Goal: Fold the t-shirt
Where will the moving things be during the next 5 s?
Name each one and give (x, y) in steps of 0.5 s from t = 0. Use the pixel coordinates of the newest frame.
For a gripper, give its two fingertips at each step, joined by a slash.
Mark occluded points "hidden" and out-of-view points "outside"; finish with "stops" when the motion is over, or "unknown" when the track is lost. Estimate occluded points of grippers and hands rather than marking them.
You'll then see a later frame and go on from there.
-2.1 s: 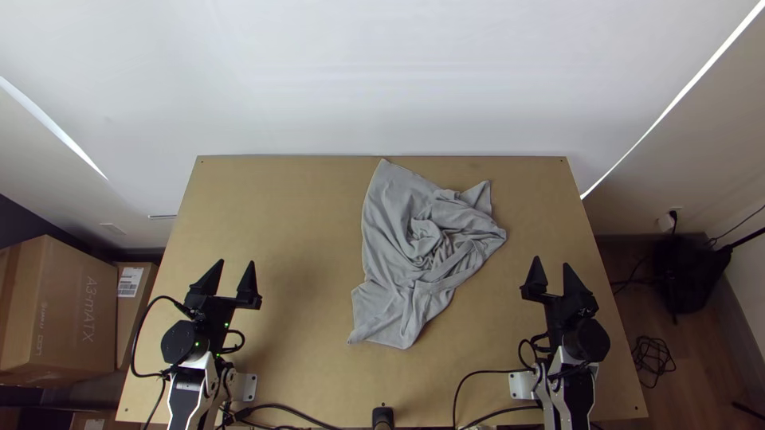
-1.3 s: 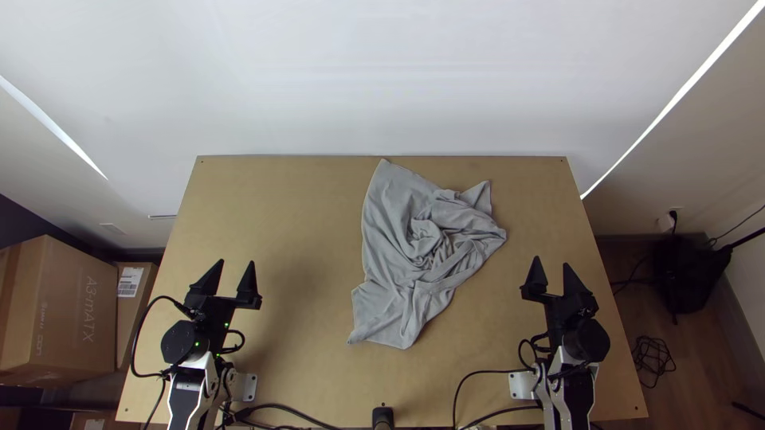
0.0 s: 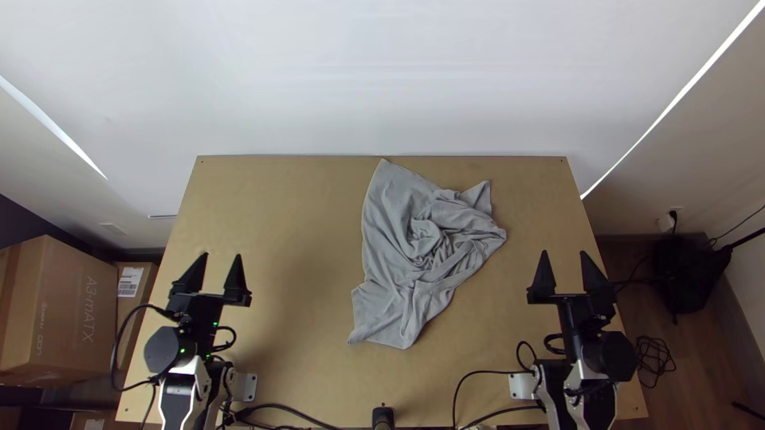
robot's left gripper: (211, 251)/(247, 255) (199, 200)/(240, 204) (219, 208)/(255, 204) (225, 218)/(260, 210) (228, 218)/(261, 208) (227, 218)/(260, 207) (262, 212)/(293, 209) (325, 181)/(354, 182) (355, 183)/(380, 186) (366, 189)/(391, 193) (357, 199)/(382, 203)
robot's right gripper: (542, 248)/(583, 249) (524, 202)/(570, 189) (446, 240)/(481, 214) (426, 313)/(455, 315) (402, 335)/(433, 342) (391, 336)/(422, 342) (404, 314)/(432, 324) (420, 299)/(446, 312) (421, 287)/(446, 294) (426, 283)/(452, 286) (433, 284)/(460, 286)

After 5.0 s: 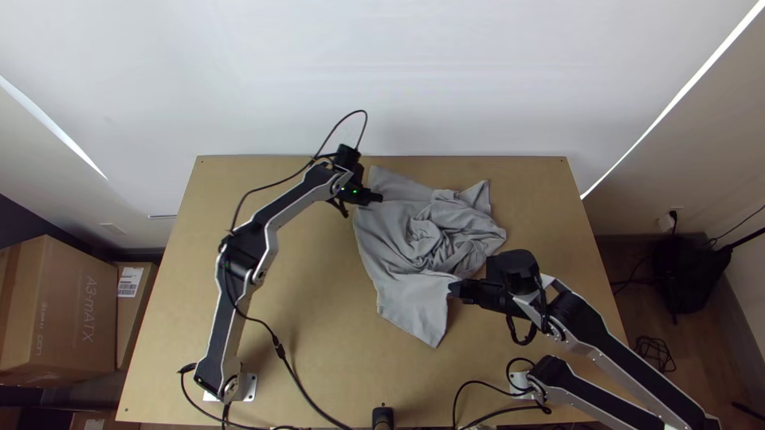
gray t-shirt: (422, 244) (411, 251) (404, 251) (404, 252) (404, 252) (404, 253) (384, 243) (380, 233) (386, 224) (392, 214) (391, 236)
robot's left gripper: (357, 199)/(382, 203) (313, 236)/(340, 242) (303, 259)/(330, 264) (288, 244)/(315, 243) (293, 235)/(319, 234) (304, 240)/(330, 241) (258, 218)/(286, 213) (195, 174)/(228, 163) (94, 113)/(145, 100) outside/(35, 105) outside
robot's right gripper: (433, 284)/(460, 286) (443, 287)/(471, 285) (447, 293)/(475, 289) (448, 292)/(476, 288) (449, 290)/(477, 286) (459, 278)/(487, 278) (479, 252)/(510, 250) (510, 174)/(546, 177) (545, 53)/(590, 63) (708, 40)/(752, 52) outside

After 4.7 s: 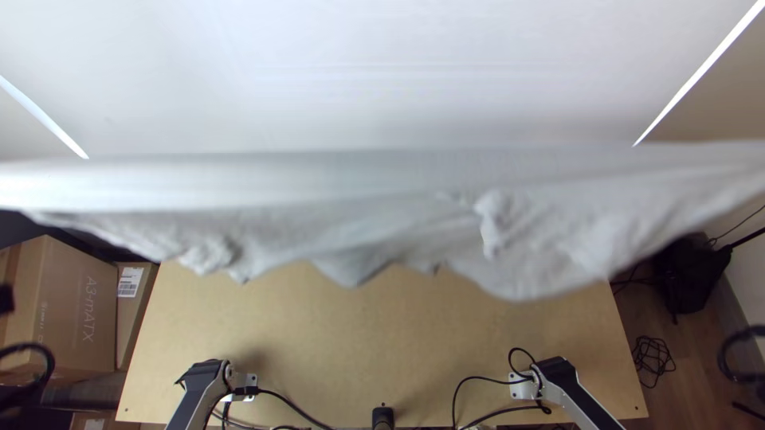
gray t-shirt: (394, 210) (389, 252) (384, 295) (380, 324) (382, 300) (384, 276) (385, 258) stops
robot's left gripper: outside (66, 236)/(118, 227) (210, 260)/(245, 257) (237, 231)/(266, 225) (250, 202)/(277, 196) (258, 180)/(283, 173) (221, 155)/(251, 145) (226, 198)/(254, 187) (208, 206)/(239, 197) (212, 213)/(243, 203) (219, 251)/(251, 248)
robot's right gripper: outside (641, 191)/(670, 181) (484, 224)/(512, 224) (461, 202)/(487, 209) (462, 169)/(486, 178) (465, 150)/(488, 161) (519, 148)/(546, 166) (520, 225)/(548, 243) (496, 292)/(525, 304) (483, 290)/(510, 301) (477, 290)/(504, 297)

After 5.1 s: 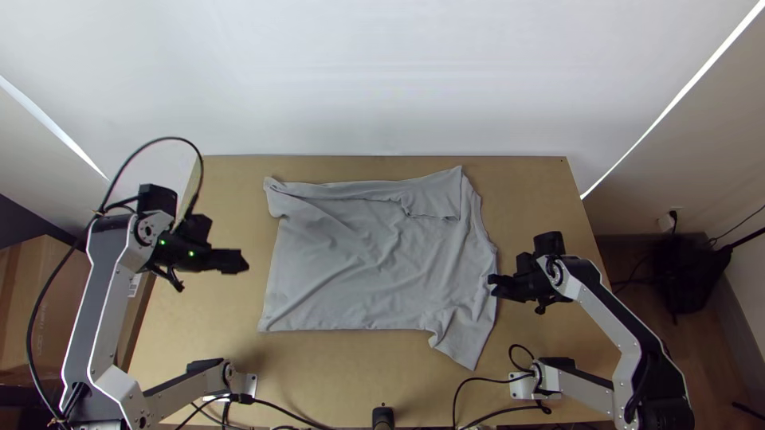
gray t-shirt: (385, 259) (386, 259) (387, 259) (388, 259) (381, 222) (374, 184) (367, 147) (381, 223) (394, 299) (382, 344) (378, 325)
robot's left gripper: (221, 268)/(253, 269) (231, 325)/(255, 342) (254, 322)/(275, 343) (263, 321)/(283, 341) (248, 282)/(274, 291) (215, 197)/(251, 200) (173, 113)/(218, 112) (19, 54)/(82, 38) outside (208, 252)/(244, 253) (229, 228)/(260, 226)
robot's right gripper: (478, 288)/(505, 296) (480, 290)/(507, 298) (484, 286)/(510, 295) (488, 284)/(515, 294) (505, 279)/(531, 292) (505, 191)/(533, 197) (529, 83)/(560, 94) outside/(722, 11) outside (505, 229)/(531, 238) (479, 216)/(501, 230)

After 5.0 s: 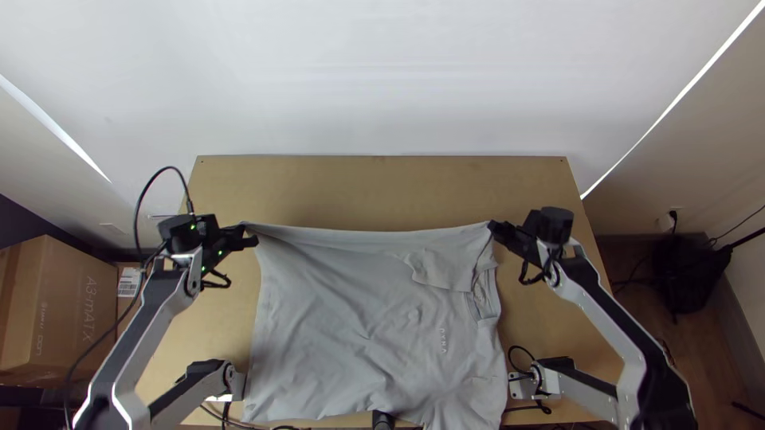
gray t-shirt: (378, 325) (382, 294) (381, 264) (381, 264) (382, 267) (382, 272) stops
robot's left gripper: (229, 228)/(260, 226) (245, 207)/(272, 204) (252, 187)/(278, 183) (251, 188)/(276, 182) (247, 200)/(273, 194) (248, 218)/(275, 212) (251, 228)/(278, 223) (225, 225)/(255, 219) (220, 229)/(251, 224) (220, 232)/(252, 228) (232, 302)/(259, 315)
robot's right gripper: (479, 216)/(501, 230) (473, 181)/(494, 195) (466, 159)/(487, 173) (465, 160)/(486, 175) (468, 164)/(491, 180) (470, 186)/(494, 201) (472, 207)/(496, 222) (503, 233)/(529, 250) (493, 292)/(521, 308) (480, 303)/(508, 314) (474, 304)/(503, 311)

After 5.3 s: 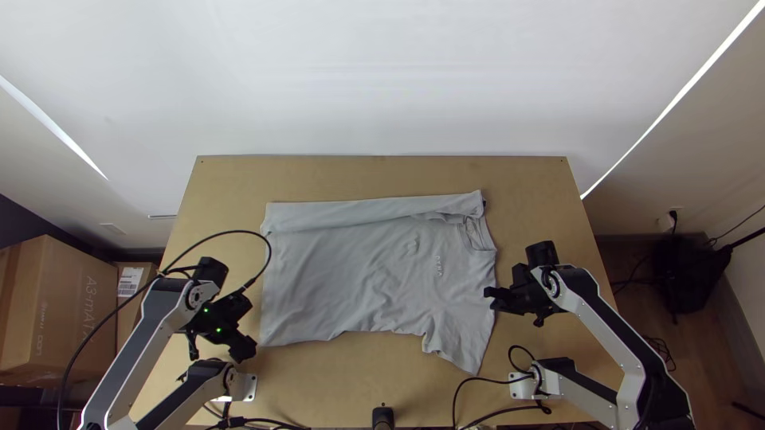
gray t-shirt: (384, 274) (384, 273) (386, 270) (385, 264) (383, 252) (379, 239) (377, 228) stops
robot's left gripper: (235, 339)/(258, 359) (252, 337)/(272, 359) (258, 321)/(279, 339) (250, 310)/(272, 328) (264, 265)/(264, 265) (265, 226)/(265, 226) (258, 206)/(282, 210) (242, 203)/(265, 203) (245, 228)/(265, 224) (268, 230)/(289, 231) (269, 236)/(290, 235)
robot's right gripper: (476, 302)/(504, 310) (476, 301)/(505, 309) (489, 297)/(517, 308) (483, 282)/(512, 291) (477, 247)/(505, 258) (467, 205)/(494, 215) (462, 189)/(487, 199) (483, 179)/(508, 191) (488, 175)/(506, 195) (497, 165)/(515, 185) (503, 160)/(521, 181)

